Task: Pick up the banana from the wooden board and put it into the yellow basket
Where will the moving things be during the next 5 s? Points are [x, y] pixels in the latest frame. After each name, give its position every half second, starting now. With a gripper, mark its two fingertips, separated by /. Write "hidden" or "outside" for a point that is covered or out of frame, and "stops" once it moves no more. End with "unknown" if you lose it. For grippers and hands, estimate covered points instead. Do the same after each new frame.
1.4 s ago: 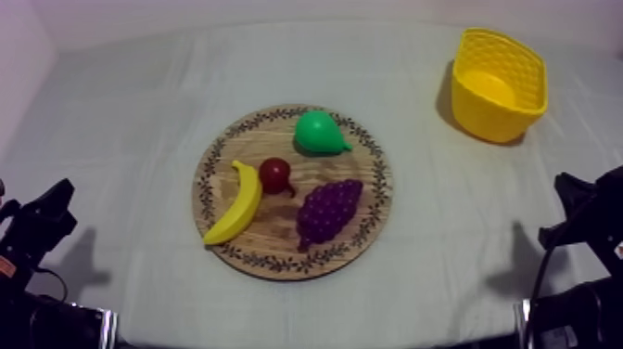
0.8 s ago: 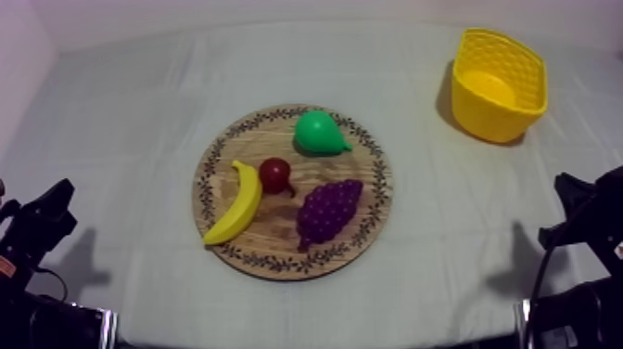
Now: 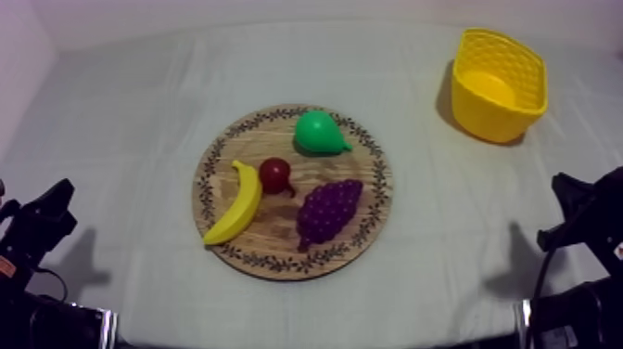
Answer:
yellow toy banana: [239, 207] [239, 207] [239, 207] [239, 207] [239, 207] [239, 207] [239, 207] [239, 207] [239, 207] [242, 207] [256, 204]
robot's right gripper: [556, 179]/[557, 179] [558, 144]/[558, 143] [529, 41]/[530, 41] [415, 25]/[415, 25] [315, 107]/[316, 107] [251, 161]/[311, 147] [230, 163]/[306, 150] [221, 188]/[289, 172] [218, 190]/[283, 176] [230, 203]/[279, 188] [247, 200]/[269, 193]

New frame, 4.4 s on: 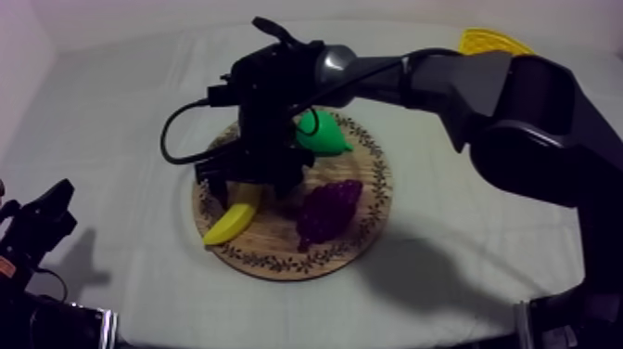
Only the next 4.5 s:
yellow toy banana: [239, 207] [254, 211] [262, 178] [352, 59] [454, 28] [488, 47] [494, 88] [497, 96] stops
robot's right gripper: [225, 202]/[280, 187] [246, 200]/[269, 193] [253, 165]/[276, 159] [335, 42]/[359, 43] [458, 17]/[476, 22] [484, 46]/[500, 51] [499, 43]/[528, 53] [559, 37]/[576, 45] [589, 96]/[592, 97] [561, 182]/[562, 182]

